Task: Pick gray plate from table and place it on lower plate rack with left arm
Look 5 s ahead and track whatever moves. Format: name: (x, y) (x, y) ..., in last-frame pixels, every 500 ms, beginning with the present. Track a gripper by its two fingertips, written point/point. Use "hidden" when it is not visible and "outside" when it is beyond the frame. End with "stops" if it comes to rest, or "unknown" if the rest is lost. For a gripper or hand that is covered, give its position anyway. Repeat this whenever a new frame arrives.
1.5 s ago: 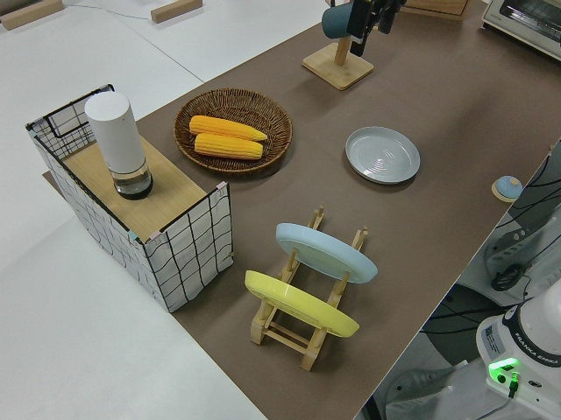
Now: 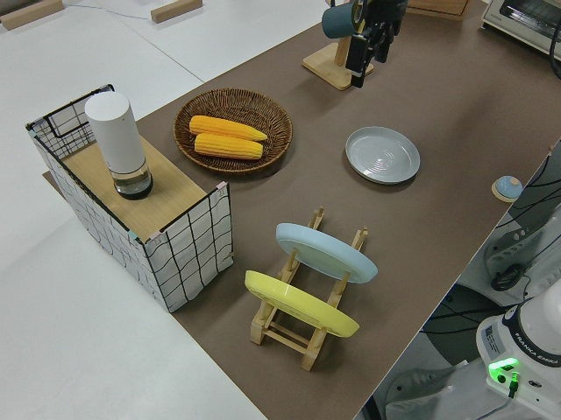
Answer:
gray plate: (382, 155) (382, 155) (382, 155) (382, 155) (382, 155) (382, 155) (383, 154) (385, 149) (388, 144) (389, 131) (390, 115)
black robot gripper: (357, 85)/(380, 60) (362, 118)/(382, 96) (368, 152)/(383, 131) (367, 177)/(380, 157) (364, 190)/(376, 171) (367, 186)/(374, 174) (369, 181)/(373, 175) (371, 170)/(374, 165) (373, 160)/(376, 155) (374, 144)/(377, 139) (375, 127)/(378, 122)

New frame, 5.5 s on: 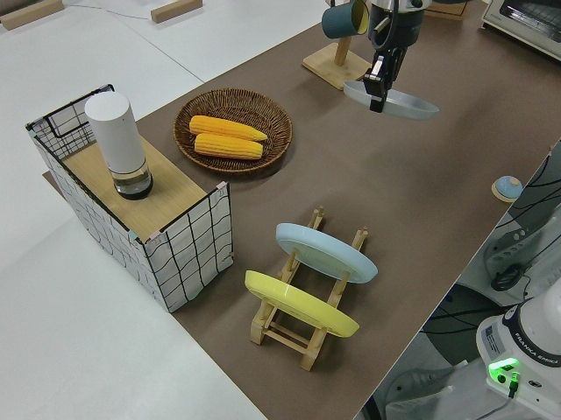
gray plate: (391, 100) (381, 126) (372, 153) (364, 176) (365, 188) (360, 197) (355, 206) (352, 212) (350, 216) stops
black robot gripper: (376, 110)/(379, 105) (366, 125)/(370, 120) (357, 140)/(361, 136) (350, 154)/(354, 150) (355, 166)/(359, 163) (353, 178)/(356, 174) (349, 190)/(352, 186) (350, 195)/(353, 190) (351, 186)/(358, 178) (354, 157)/(367, 143) (356, 128)/(376, 107)

